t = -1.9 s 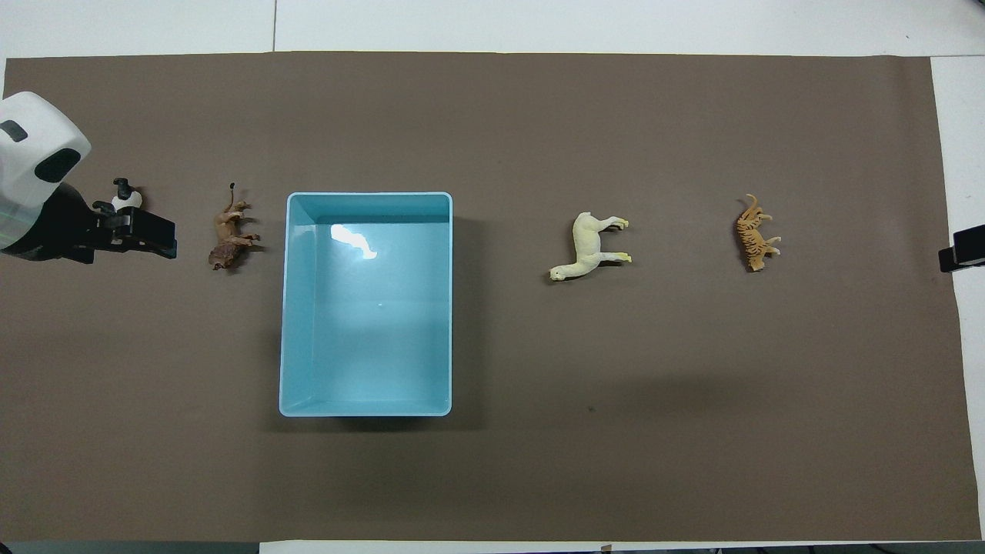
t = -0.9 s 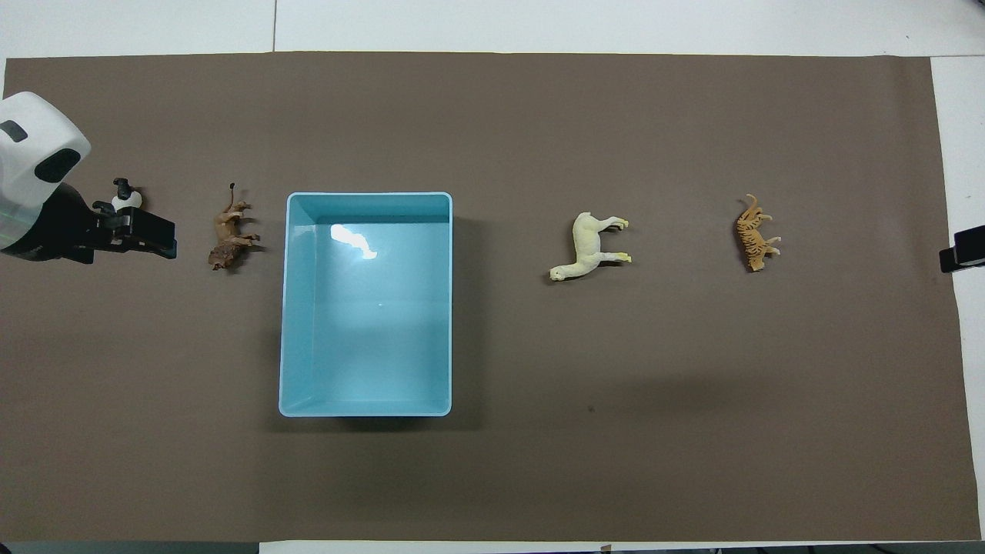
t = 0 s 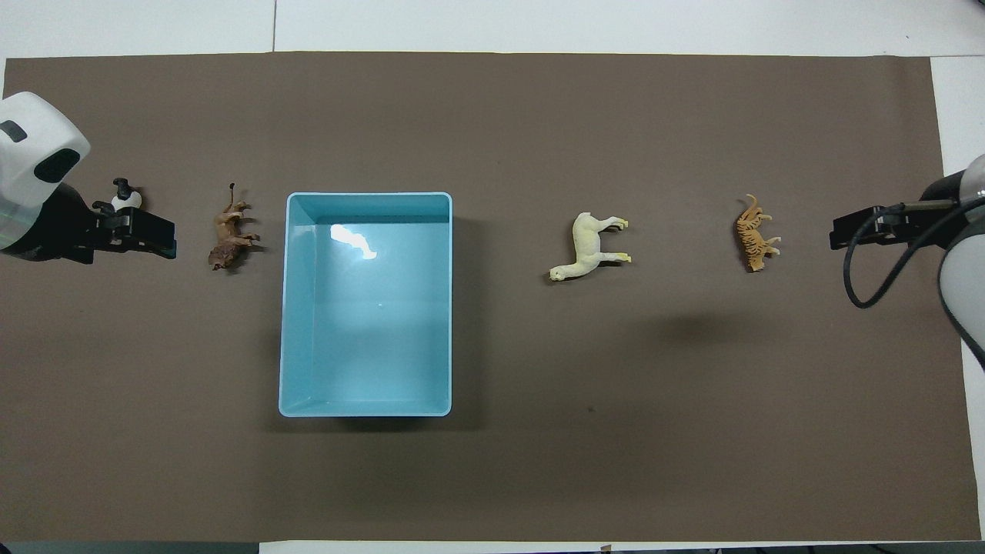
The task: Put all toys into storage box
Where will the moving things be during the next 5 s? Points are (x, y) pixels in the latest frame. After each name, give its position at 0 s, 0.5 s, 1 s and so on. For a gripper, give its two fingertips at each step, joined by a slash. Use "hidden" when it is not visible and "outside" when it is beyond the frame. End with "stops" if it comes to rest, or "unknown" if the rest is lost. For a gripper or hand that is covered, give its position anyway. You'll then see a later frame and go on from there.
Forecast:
brown toy lion: (231, 235) (231, 235) (231, 235) (231, 235) (231, 235) (231, 235) (231, 235) (231, 235) (231, 235) (231, 235) (220, 213)
orange toy tiger: (754, 235) (754, 235) (754, 235) (754, 235) (754, 235) (756, 235) (762, 229) (797, 207) (850, 197) (884, 206) (887, 211)
robot's left gripper: (165, 248)/(87, 254) (165, 248)/(87, 254) (165, 248)/(87, 254) (165, 248)/(87, 254) (165, 248)/(87, 254) (164, 262)/(86, 268) (160, 234)/(86, 244) (212, 221)/(154, 232) (235, 228)/(184, 241) (247, 223)/(197, 235) (229, 222)/(212, 226)
robot's right gripper: (912, 240)/(837, 241) (842, 225)/(780, 227) (809, 219)/(753, 229) (772, 222)/(721, 236) (776, 232)/(726, 245) (756, 238)/(739, 242) (756, 233)/(741, 236) (793, 208)/(776, 211) (848, 200)/(829, 204) (876, 208)/(854, 213) (883, 213)/(862, 217)

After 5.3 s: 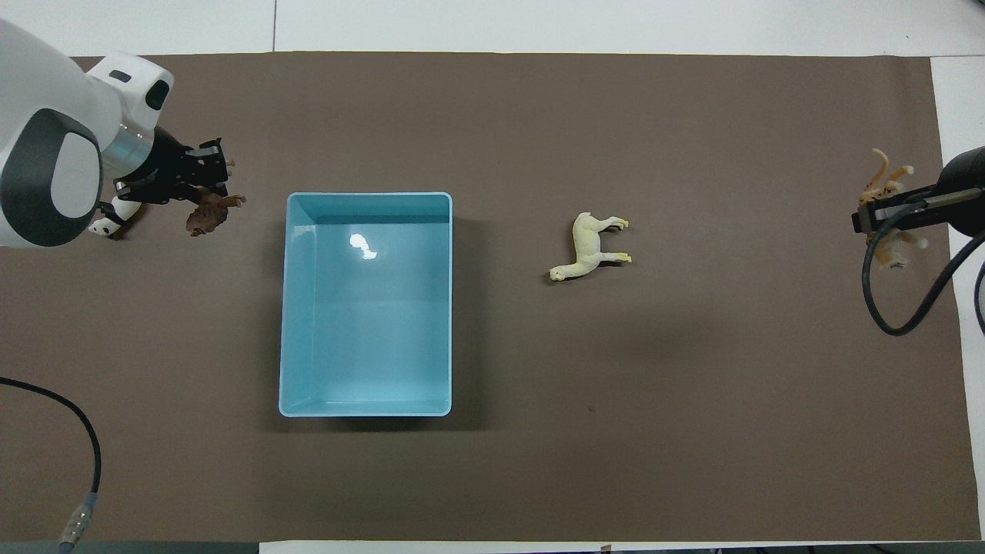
brown toy lion: (212, 197) (373, 275) (392, 289) (392, 289) hidden hidden hidden (400, 286) stops
orange toy tiger: (888, 214) (880, 214) (808, 225) (677, 246) hidden hidden (334, 314) (334, 314) (334, 314) (342, 338) (342, 339)
black and white toy panda: (118, 208) (118, 208) (118, 208) (118, 208) (119, 208) (120, 209) (129, 213) (171, 184) (301, 225) (362, 268) (363, 269)
robot's left gripper: (215, 189)/(195, 197) (360, 253)/(331, 266) (292, 221)/(232, 239) (117, 209)/(56, 208) (133, 200)/(74, 190) (147, 213)/(91, 202) (139, 210)/(108, 207) (174, 178)/(142, 185) (302, 217)/(272, 231) (345, 247)/(288, 273) (180, 234)/(108, 250)
robot's right gripper: (880, 217)/(858, 221) (871, 217)/(848, 222) (835, 219)/(813, 221) (580, 279)/(556, 279) (394, 262)/(373, 260) (368, 269)/(334, 268) (456, 246)/(380, 237) (617, 180)/(548, 173) (626, 230)/(569, 226) (618, 235)/(564, 231) (614, 232)/(565, 228)

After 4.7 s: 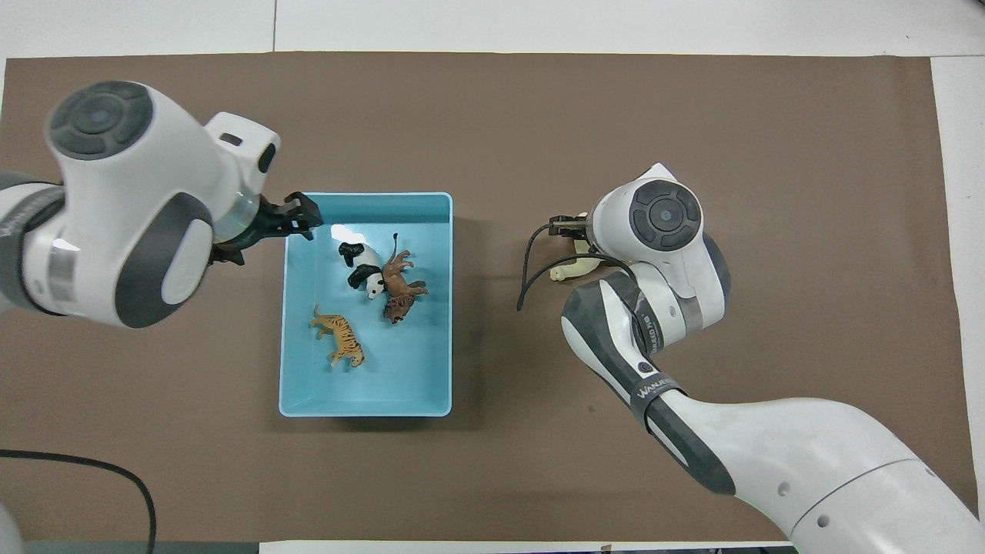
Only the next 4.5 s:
cream toy horse: (589, 248) (590, 248) (585, 241) (458, 265) (345, 297) (351, 301) stops
robot's left gripper: (307, 233)/(245, 257) (139, 244)/(63, 253) (143, 256)/(67, 263) (140, 264)/(62, 268) (134, 257)/(56, 260) (122, 256)/(42, 260) stops
robot's right gripper: (618, 233)/(565, 229) (605, 232)/(568, 228) (595, 221)/(567, 217) (555, 211)/(517, 205) (370, 257)/(330, 251) (382, 273)/(313, 255) (549, 176)/(472, 162) (790, 113)/(711, 121) (944, 169)/(859, 174) outside/(915, 241)

